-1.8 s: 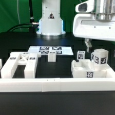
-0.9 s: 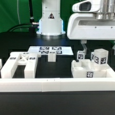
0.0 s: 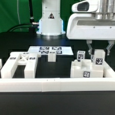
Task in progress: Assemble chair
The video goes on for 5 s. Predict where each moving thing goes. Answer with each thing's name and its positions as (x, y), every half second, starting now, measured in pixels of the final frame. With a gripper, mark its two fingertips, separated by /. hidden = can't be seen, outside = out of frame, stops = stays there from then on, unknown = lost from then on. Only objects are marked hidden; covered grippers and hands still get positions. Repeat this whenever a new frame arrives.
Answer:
white chair seat: (87, 69) (82, 67) stops
white chair leg: (99, 60) (93, 59) (92, 59) stops
gripper: (95, 54)/(104, 54) (91, 53)/(100, 54) (86, 52)/(98, 54) (74, 39)/(96, 40) (71, 39)/(92, 40) (51, 41)/(70, 42) (41, 43)/(59, 44) (38, 47)/(56, 48) (42, 49)/(60, 48) (42, 49)/(59, 48) (42, 48)/(59, 48)

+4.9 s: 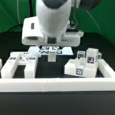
white chair leg: (52, 56) (52, 56) (52, 56) (52, 56) (52, 56) (53, 55) (53, 52) (53, 53) (54, 52) (54, 54) (57, 49)
gripper: (42, 48)/(59, 48) (42, 51)/(59, 52) (44, 52)/(60, 52) (44, 52)/(60, 52) (44, 56)/(60, 57) (48, 57)/(56, 57) (48, 54)/(56, 54) (48, 53)/(56, 53) (50, 52)/(58, 52) (49, 53)/(58, 53) (54, 41)/(63, 42)

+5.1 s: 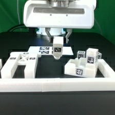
white chair leg: (58, 48) (72, 49) (70, 50) (72, 50) (73, 52) (74, 52) (74, 52) (72, 53) (71, 55) stops
gripper: (53, 42)/(63, 42) (67, 41)/(76, 41) (65, 41)/(75, 42) (67, 42)/(77, 42) (69, 44)/(78, 45) (70, 44)/(79, 45) (70, 44)/(79, 44) (68, 44)/(77, 45) (67, 47)/(76, 48) (63, 48)/(81, 49) (59, 42)/(80, 43)

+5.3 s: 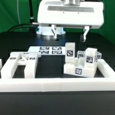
white chair leg: (91, 59) (91, 59) (91, 59) (91, 59) (91, 59) (92, 58) (93, 58) stops
white chair leg: (70, 55) (70, 55) (70, 55) (70, 55) (70, 55) (71, 55) (73, 55) stops
gripper: (59, 40)/(80, 41) (58, 43)/(79, 43) (61, 44)/(82, 44) (60, 47)/(80, 46) (65, 46)/(74, 46) (67, 46)/(75, 47) (70, 46)/(76, 48) (70, 46)/(74, 48) (66, 45)/(80, 49) (63, 46)/(82, 49) (63, 48)/(83, 48)

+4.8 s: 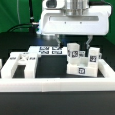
white chair seat: (83, 66) (83, 66) (83, 66) (83, 66) (83, 66) (85, 66) (87, 66) stops
white chair leg: (94, 58) (94, 58) (94, 58) (94, 58) (95, 58) (96, 57) (99, 57) stops
white chair leg: (73, 55) (73, 55) (73, 55) (73, 55) (74, 55) (75, 55) (78, 56) stops
gripper: (63, 47)/(84, 48) (63, 49)/(83, 48) (65, 50)/(82, 48) (69, 49)/(77, 48) (69, 49)/(78, 49) (70, 49)/(78, 50) (74, 49)/(79, 51) (76, 49)/(79, 51) (72, 47)/(87, 51) (69, 49)/(89, 50) (68, 50)/(88, 49)

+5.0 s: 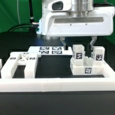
gripper: (68, 50)/(88, 49) (73, 50)/(82, 49) (74, 49)/(82, 50) (78, 48)/(82, 50) (75, 47)/(86, 51) (71, 48)/(89, 51) (68, 49)/(89, 50) (68, 50)/(88, 49) (73, 50)/(82, 50) (74, 49)/(82, 50) (75, 48)/(80, 50)

